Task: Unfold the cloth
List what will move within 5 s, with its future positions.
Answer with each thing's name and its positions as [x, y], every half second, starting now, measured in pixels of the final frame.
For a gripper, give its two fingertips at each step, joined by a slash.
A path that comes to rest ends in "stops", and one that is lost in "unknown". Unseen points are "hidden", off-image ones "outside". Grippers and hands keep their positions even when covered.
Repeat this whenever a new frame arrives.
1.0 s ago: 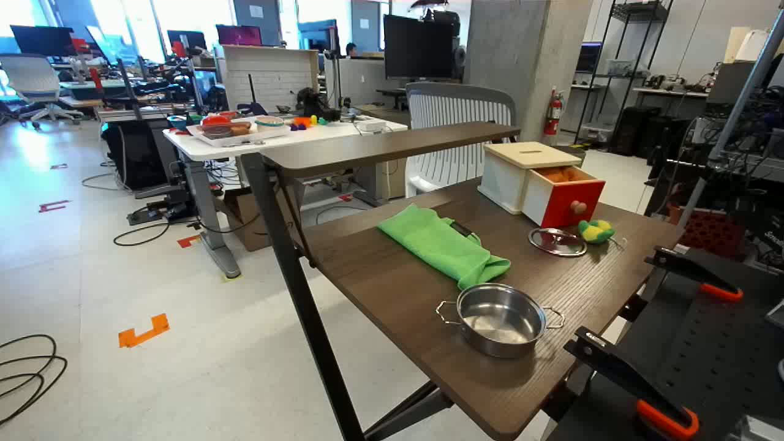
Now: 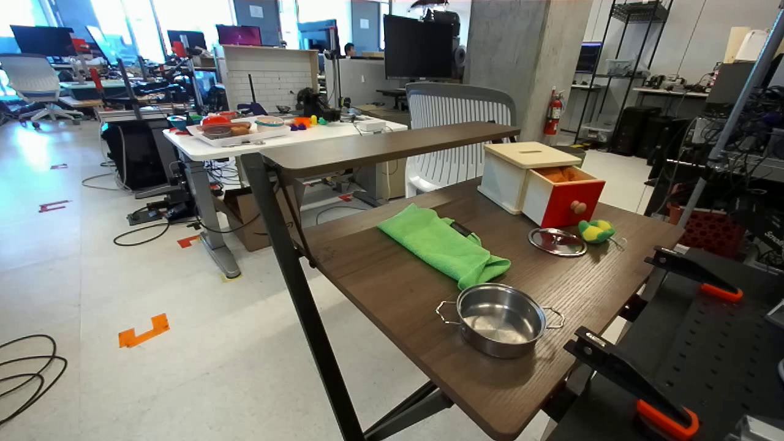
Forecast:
gripper: outside outside outside [581, 49]/[535, 67] [540, 125]/[502, 142] [525, 170]/[493, 189] [531, 196]/[502, 217] [523, 202]/[495, 225] [503, 213]/[471, 232] [503, 214]/[472, 233] [494, 222]/[469, 237]

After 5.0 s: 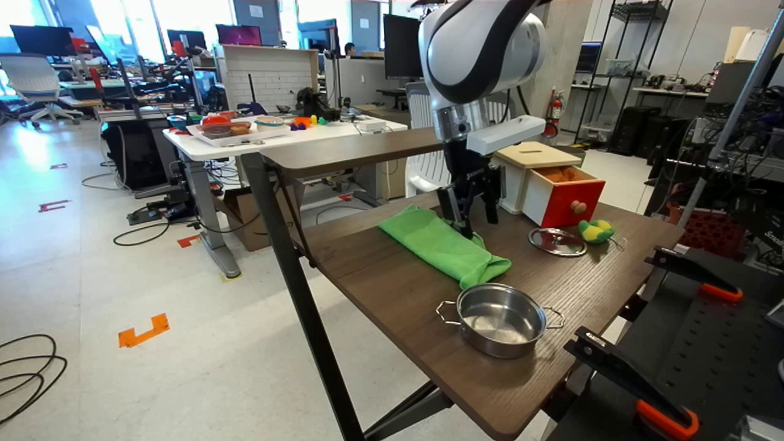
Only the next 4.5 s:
green cloth: [443, 245] [453, 240] [462, 235] [462, 231] [461, 229] [461, 226] [464, 235] [466, 244] [462, 247] [458, 250]
gripper: [494, 222]/[469, 237] [483, 226]/[476, 230] [483, 219]/[481, 220] [508, 195]/[506, 197] [495, 185]/[493, 188] [457, 188]/[455, 191] [445, 214]/[444, 216] [435, 231]/[434, 233] [437, 240]/[432, 254] [441, 215]/[429, 246]

